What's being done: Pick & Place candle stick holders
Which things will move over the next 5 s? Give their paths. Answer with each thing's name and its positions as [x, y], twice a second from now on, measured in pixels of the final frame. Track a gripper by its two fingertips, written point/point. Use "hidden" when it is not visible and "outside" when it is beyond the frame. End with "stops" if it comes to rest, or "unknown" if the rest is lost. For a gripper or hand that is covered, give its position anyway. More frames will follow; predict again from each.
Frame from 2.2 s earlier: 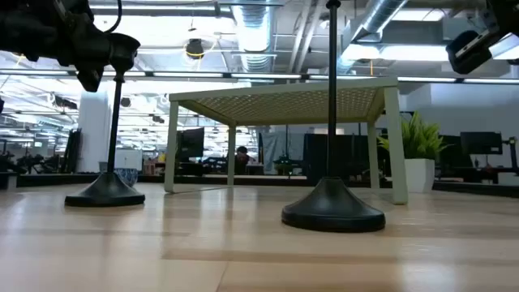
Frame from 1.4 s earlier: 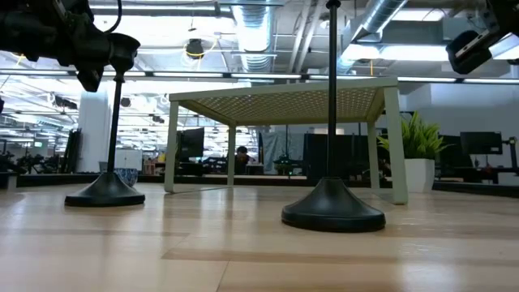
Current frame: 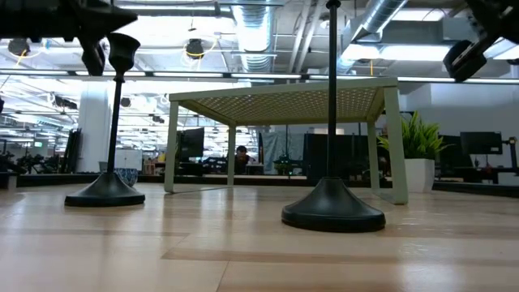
right gripper: outside outside outside outside outside [456, 5]/[461, 0] [452, 13]/[458, 1] [452, 11]/[458, 0] [451, 13]/[459, 0] [455, 23]/[467, 0] [456, 26]/[469, 0]

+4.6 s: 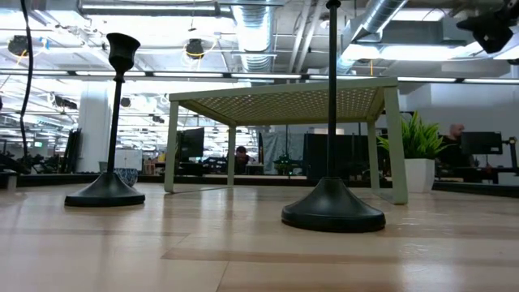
right gripper: [457, 25]/[469, 0] [456, 26]/[469, 0] [456, 28]/[469, 0] [456, 31]/[470, 2] [454, 33]/[470, 5] [455, 34]/[469, 5] [454, 35]/[467, 7] [452, 37]/[464, 9] [451, 38]/[460, 11] [449, 40]/[455, 14] [447, 42]/[451, 17]

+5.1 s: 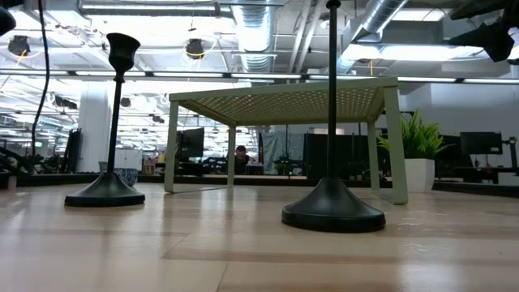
black candlestick holder: hidden hidden hidden hidden hidden hidden [208, 2] [223, 13] [254, 31] [249, 47] [247, 55]
left gripper: outside outside outside outside outside outside outside outside [267, 5]/[262, 8] [259, 32]/[254, 35] [259, 47]/[255, 50]

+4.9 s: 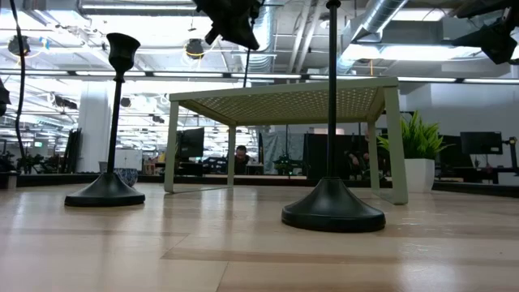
left gripper: [259, 46]/[255, 49] [259, 48]/[255, 51] [259, 50]/[255, 53] [258, 52]/[254, 55] [258, 53]/[254, 56] [259, 55]/[255, 58] [260, 56]/[254, 60] [262, 56]/[253, 62] [249, 39]/[238, 47] outside outside
right gripper: [451, 44]/[456, 16] [451, 44]/[456, 17] [452, 44]/[456, 17] [452, 45]/[457, 18] [452, 45]/[457, 19] [452, 45]/[457, 19] [452, 45]/[457, 19] [452, 45]/[457, 19] [452, 42]/[456, 16] [444, 10]/[449, 3] outside

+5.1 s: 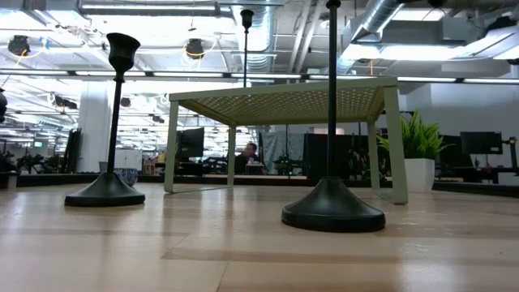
tall black candlestick holder: [332, 115] [332, 115] [332, 115] [332, 115] [332, 115] [350, 117] [364, 119] [374, 119] [395, 120] [387, 120] [383, 120]

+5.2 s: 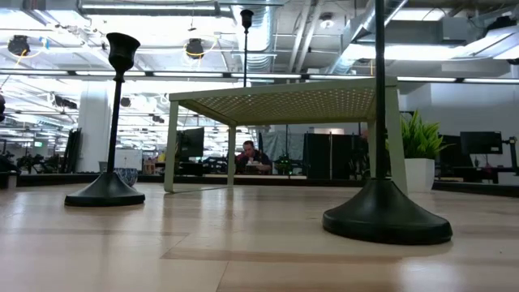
tall black candlestick holder: [383, 120] [383, 120] [383, 120] [367, 110] [342, 93] [316, 76] [308, 61] [311, 48] [314, 46] [318, 48] [322, 49]

